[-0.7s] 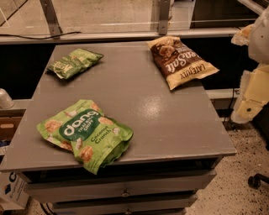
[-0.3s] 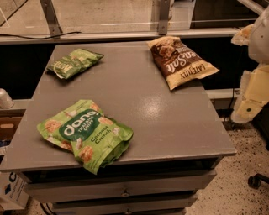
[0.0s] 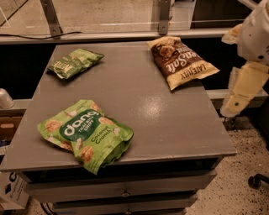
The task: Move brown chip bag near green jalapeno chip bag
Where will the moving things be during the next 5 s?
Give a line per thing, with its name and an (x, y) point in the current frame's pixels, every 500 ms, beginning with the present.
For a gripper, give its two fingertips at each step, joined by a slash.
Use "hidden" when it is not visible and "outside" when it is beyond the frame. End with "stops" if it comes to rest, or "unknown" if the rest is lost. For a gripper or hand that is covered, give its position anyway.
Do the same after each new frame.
brown chip bag: (179, 62) (179, 62) (179, 62) (179, 62) (179, 62) (179, 60) (182, 56) (181, 51) (163, 50) (142, 50) (129, 50)
robot gripper: (226, 114)/(224, 39) (206, 95)/(211, 35) (192, 85)/(203, 35) (183, 80)/(197, 39) (177, 77)/(191, 42) (175, 73)/(187, 46) (178, 64)/(185, 47) (177, 55)/(181, 46) (160, 54)/(164, 45) (140, 54)/(144, 44) (126, 52)/(130, 43)

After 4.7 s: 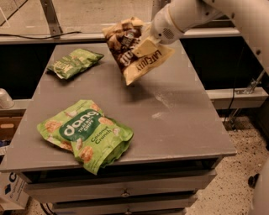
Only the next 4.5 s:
brown chip bag: (135, 50) (126, 50) (118, 50) (113, 52) (113, 55) (113, 57) stops
robot gripper: (132, 52)/(137, 43) (122, 52)/(126, 43) (112, 52)/(116, 44) (107, 54)/(110, 46) (107, 57)/(110, 48) (101, 66)/(110, 41) (101, 71)/(113, 35) (120, 68)/(131, 32) (147, 63)/(155, 31) (162, 66)/(166, 32)

